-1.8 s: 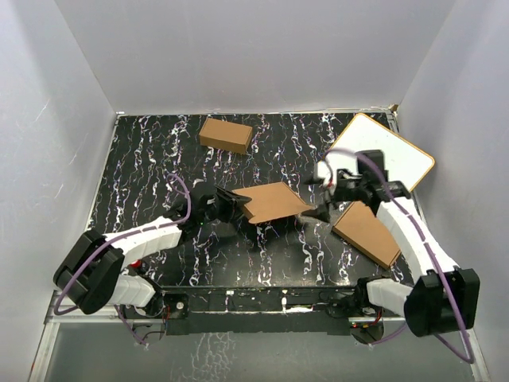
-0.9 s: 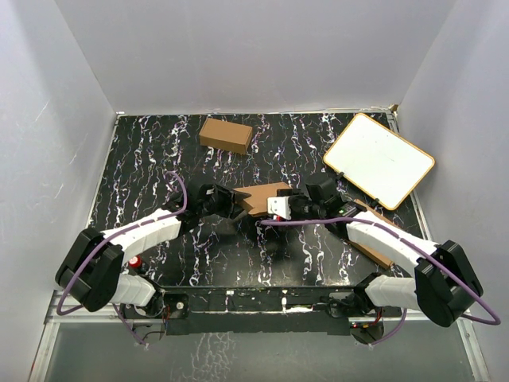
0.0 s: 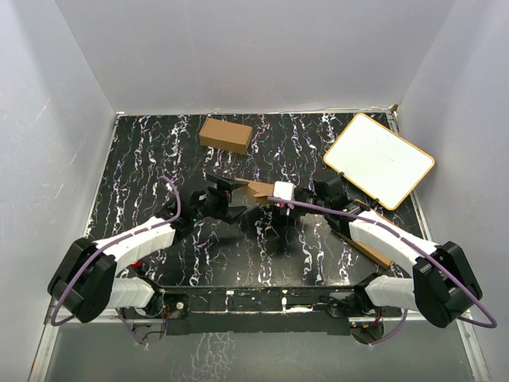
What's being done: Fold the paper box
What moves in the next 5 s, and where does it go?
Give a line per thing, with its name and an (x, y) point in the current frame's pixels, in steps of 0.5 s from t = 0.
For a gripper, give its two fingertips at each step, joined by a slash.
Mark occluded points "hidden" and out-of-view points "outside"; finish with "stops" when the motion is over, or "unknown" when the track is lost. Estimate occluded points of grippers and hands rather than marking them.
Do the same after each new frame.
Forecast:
brown cardboard box: (265, 193) (282, 181) (278, 183) (275, 181) (273, 178) (271, 180) (272, 186) (268, 195) (265, 208) (264, 213) (264, 213)
robot's left gripper: (246, 206)/(247, 182) (233, 201)/(241, 187) (237, 201)/(251, 204) (241, 197)/(250, 198) (253, 186)/(257, 185) (260, 183)/(260, 183) (261, 185)/(261, 186) (257, 191)/(257, 193) (253, 207)/(255, 210) stops
robot's right gripper: (277, 206)/(279, 195) (286, 187)/(290, 178) (283, 182)/(286, 179) (281, 171)/(282, 171) (282, 171)/(282, 172) (281, 174)/(281, 175) (282, 178)/(281, 177) (299, 182)/(301, 171) (314, 167)/(315, 165) (300, 168)/(301, 167) (295, 176)/(296, 176)

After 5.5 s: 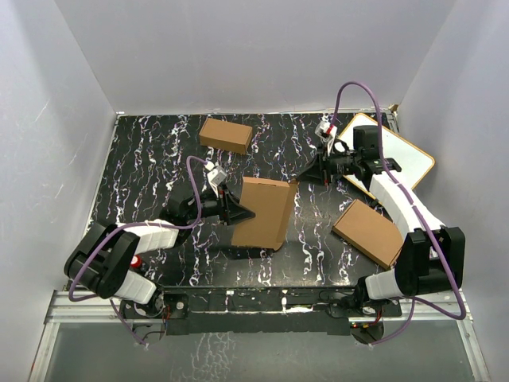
robot's right gripper: (295, 178)/(295, 177) (293, 184)/(294, 183) (290, 189)/(291, 188) (290, 189)/(291, 187) (305, 176)/(307, 173) (295, 179)/(297, 178) (291, 182)/(292, 181) (293, 180)/(293, 179) (296, 174)/(296, 177) (295, 176)/(296, 179) (292, 179)/(293, 182)

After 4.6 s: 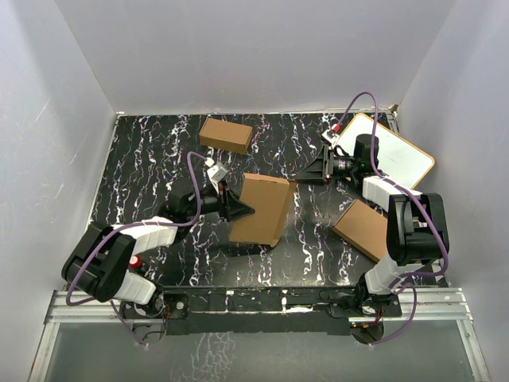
robot's left gripper: (252, 205)/(255, 209) (252, 205)/(254, 209) (252, 204)/(254, 208) (252, 203)/(255, 207) (251, 203)/(254, 207) (251, 203)/(254, 207) (249, 198)/(251, 201) (245, 205)/(247, 203) (246, 206)/(248, 202) stops
robot's right gripper: (295, 176)/(295, 179) (292, 179)/(292, 182) (295, 174)/(294, 179) (293, 174)/(293, 179) (292, 177)/(292, 182) (290, 182)/(290, 183) (294, 178)/(294, 181) (303, 209)/(304, 189) (292, 250)/(285, 225) (285, 239)/(282, 227) (282, 233)/(282, 231)

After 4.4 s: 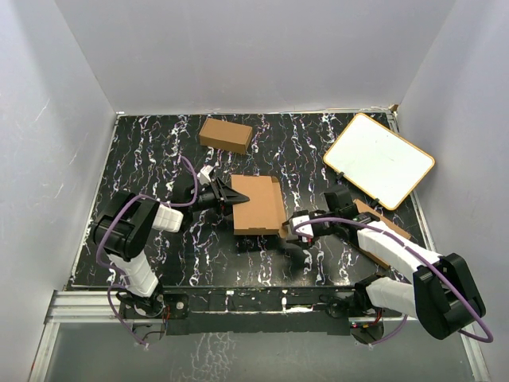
brown cardboard box: (258, 205) (258, 203) (258, 201) (258, 200) (257, 201) (259, 202) (261, 203) (259, 209) (255, 213) (253, 215) (253, 217)
robot's left gripper: (247, 203)/(249, 198) (248, 203)/(249, 199) (248, 201)/(250, 198) (248, 198)/(249, 195) (248, 199)/(249, 196) (250, 199)/(253, 197) (253, 201)/(256, 199) (251, 204)/(254, 203) (249, 205)/(252, 205) (245, 210)/(248, 212) (246, 211)/(248, 214)
robot's right gripper: (285, 241)/(282, 225) (283, 234)/(282, 230) (282, 235)/(281, 234) (281, 232)/(281, 231) (280, 233)/(280, 232) (279, 235)/(278, 234) (278, 237)/(278, 236) (285, 226)/(284, 217) (299, 204)/(303, 190) (295, 209)/(298, 191) (294, 215)/(295, 193)

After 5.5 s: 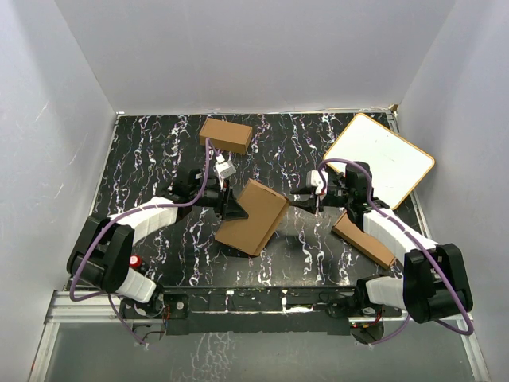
robot's right gripper: (288, 203)/(289, 193) (286, 203)/(287, 197) (285, 201)/(286, 198) (286, 202)/(287, 200) (286, 203)/(286, 201) (285, 203)/(285, 201) (285, 204)/(285, 202) (284, 204)/(284, 203) (291, 209)/(292, 199) (294, 211)/(294, 210) (285, 213)/(285, 212)

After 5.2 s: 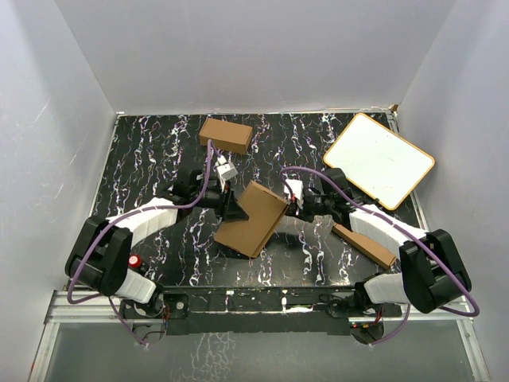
brown cardboard box: (252, 219) (252, 217) (241, 211) (239, 213) (239, 217) (242, 219) (247, 218) (252, 218) (261, 226) (263, 228) (266, 228)
robot's left gripper: (247, 213)/(249, 217) (249, 211)/(252, 214) (239, 203)/(243, 204) (227, 208)/(234, 209) (232, 210)/(240, 212) (237, 212)/(244, 215) (238, 209)/(246, 212) (241, 210)/(264, 217) (246, 199)/(268, 202) (224, 225)/(242, 223) (240, 237)/(245, 235)
robot's right gripper: (283, 213)/(283, 212) (288, 208)/(288, 205) (299, 206)/(300, 202) (302, 203)/(303, 199) (302, 203)/(303, 199) (302, 203)/(303, 199) (303, 203)/(305, 198) (305, 202)/(307, 197) (306, 202)/(307, 197) (304, 216)/(305, 208) (297, 223)/(297, 222)

